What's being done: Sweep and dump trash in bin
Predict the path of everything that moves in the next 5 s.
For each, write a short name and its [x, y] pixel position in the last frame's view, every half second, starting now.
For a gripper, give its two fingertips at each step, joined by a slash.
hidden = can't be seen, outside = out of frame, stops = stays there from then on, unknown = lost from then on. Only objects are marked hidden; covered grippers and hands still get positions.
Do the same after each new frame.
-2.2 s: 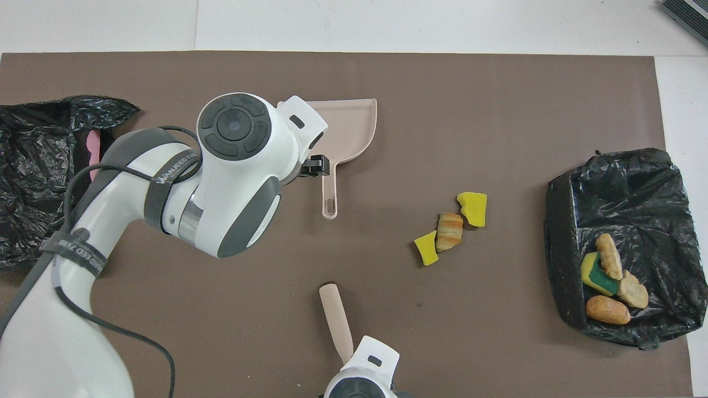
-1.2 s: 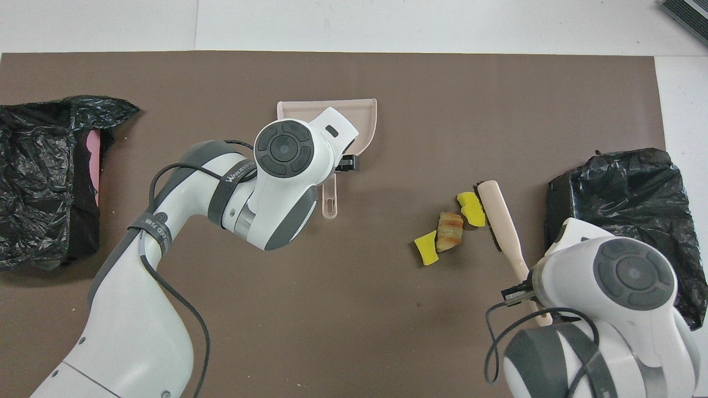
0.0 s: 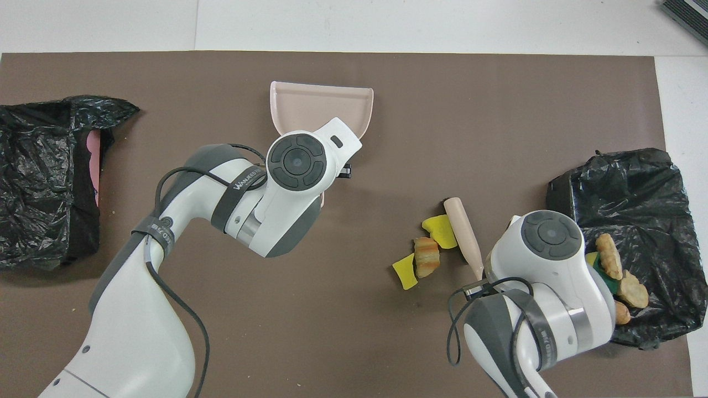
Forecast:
beige dustpan: [321, 124] [305, 131] [278, 161] [280, 215] [299, 238] [304, 245] [303, 246] stops
beige hand brush: [470, 250] [493, 249] [498, 275] [460, 283] [430, 281] [397, 274] [355, 276] [363, 287] [386, 303] [340, 302] [375, 309]
larger yellow sponge piece: [440, 230] [441, 228] [441, 228] [432, 226] [402, 223] [366, 216] [326, 214] [314, 222] stops
small croissant: [426, 256] [426, 256] [426, 256] [424, 257] [404, 258] [369, 253] [321, 252] [304, 251] stops
smaller yellow sponge piece: [405, 271] [405, 271] [405, 271] [404, 273] [397, 284] [379, 286] [352, 284] [348, 279] [338, 283] [313, 283] [319, 282]
robot's left gripper: [325, 170]/[311, 169] [278, 178]/[265, 170] [225, 182]/[219, 169] [221, 228]/[219, 214] [243, 251]/[242, 237] [248, 257]/[247, 242] [248, 257]/[247, 243] [248, 257]/[247, 243] [244, 256]/[244, 242] stops
robot's right gripper: [493, 290]/[482, 294] [515, 302]/[501, 303] [510, 328]/[497, 329] [467, 329]/[455, 329] [441, 325]/[430, 325] [409, 313]/[398, 314] [357, 319]/[346, 321] [386, 336]/[373, 339] [409, 350]/[397, 353] [347, 345]/[335, 346] [386, 357]/[373, 358]

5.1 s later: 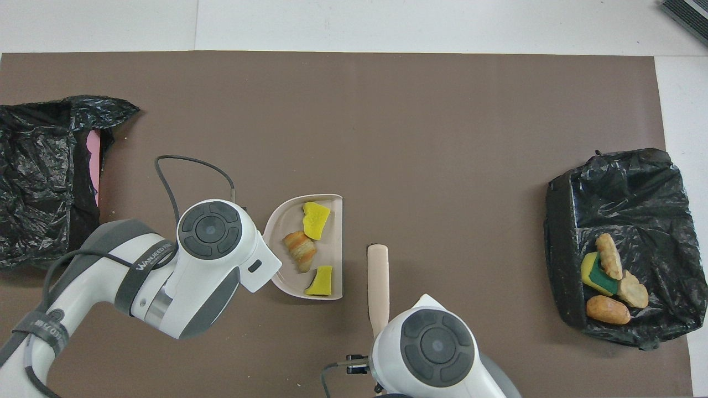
beige dustpan: [298, 247] [261, 225] [216, 208] [178, 197] [146, 183] [91, 161] [29, 159] [1, 178] [0, 199] hidden hidden
beige hand brush: [379, 310] [377, 328] [364, 332] stops
larger yellow sponge piece: [315, 219] [281, 197] [235, 181] [194, 171] [160, 155] [102, 134] [32, 129] hidden hidden [23, 175] [18, 179]
small croissant: [299, 250] [261, 227] [218, 213] [180, 204] [150, 190] [97, 170] [32, 168] hidden hidden [5, 205] [2, 209]
smaller yellow sponge piece: [320, 282] [281, 263] [242, 246] [210, 233] [184, 216] [135, 192] [66, 185] hidden hidden [29, 224] [20, 230]
robot's left gripper: [242, 251]/[242, 237] [197, 223]/[198, 208] [143, 217]/[142, 201] [106, 217]/[104, 201] [73, 209]/[69, 194] [18, 186]/[11, 171] outside outside outside outside outside
robot's right gripper: [388, 363]/[375, 364] [387, 388]/[374, 389] [367, 384]/[355, 383] [366, 382]/[349, 382] [388, 335]/[341, 336] [439, 261]/[391, 262] [539, 208]/[489, 205] [655, 194]/[596, 196] outside/[655, 209] stops

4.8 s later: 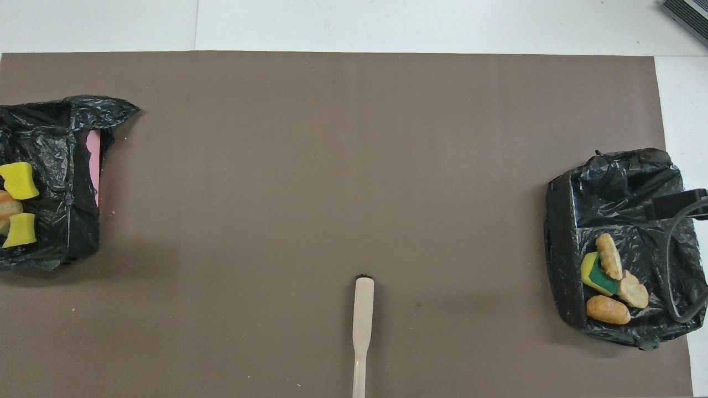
beige dustpan: hidden [0, 171] [52, 139] [164, 136] [263, 133] [316, 133] [345, 138] [360, 141] [358, 147] stops
robot's left gripper: outside outside outside [129, 180]/[116, 171] [251, 185]/[237, 180] [322, 190]/[307, 189] [352, 189]/[338, 189] [364, 193]/[351, 192] [371, 188]/[341, 188] [337, 167]/[292, 171] [233, 160]/[181, 158]

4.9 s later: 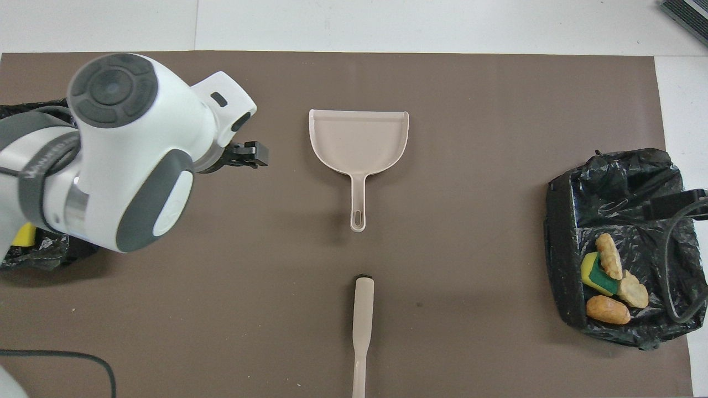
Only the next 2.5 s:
robot's left gripper: [256, 161]/[205, 160] [150, 166]/[90, 160] [63, 187]/outside [45, 199]/outside stops

